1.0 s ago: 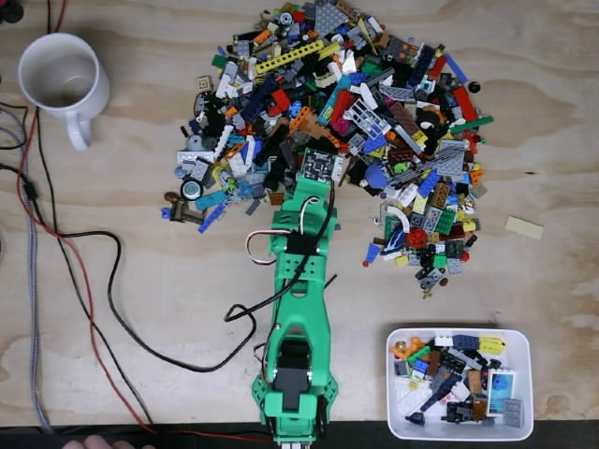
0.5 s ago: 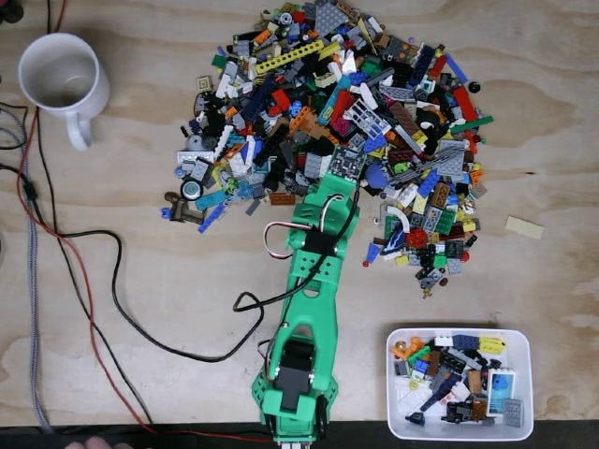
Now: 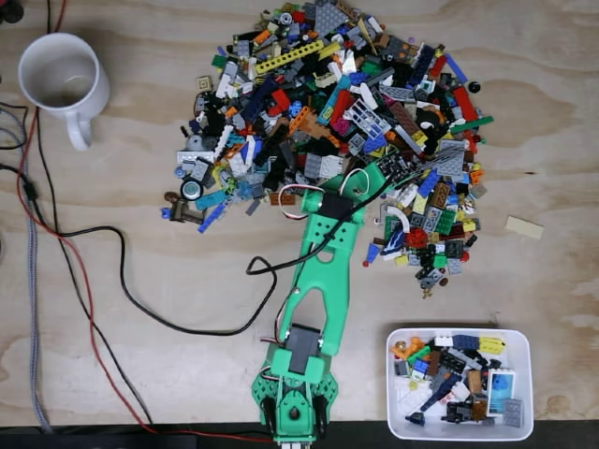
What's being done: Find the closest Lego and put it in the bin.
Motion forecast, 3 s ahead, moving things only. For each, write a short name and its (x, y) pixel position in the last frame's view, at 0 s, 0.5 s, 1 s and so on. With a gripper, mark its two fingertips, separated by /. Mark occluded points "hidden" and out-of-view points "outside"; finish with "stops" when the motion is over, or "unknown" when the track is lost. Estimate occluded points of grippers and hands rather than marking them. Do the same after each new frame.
gripper: (340, 222)/(338, 219) (337, 240)/(336, 231) (338, 247)/(336, 239) (336, 244)/(335, 240) (352, 235)/(351, 231) (442, 298)/(443, 294) (449, 380)/(452, 367)

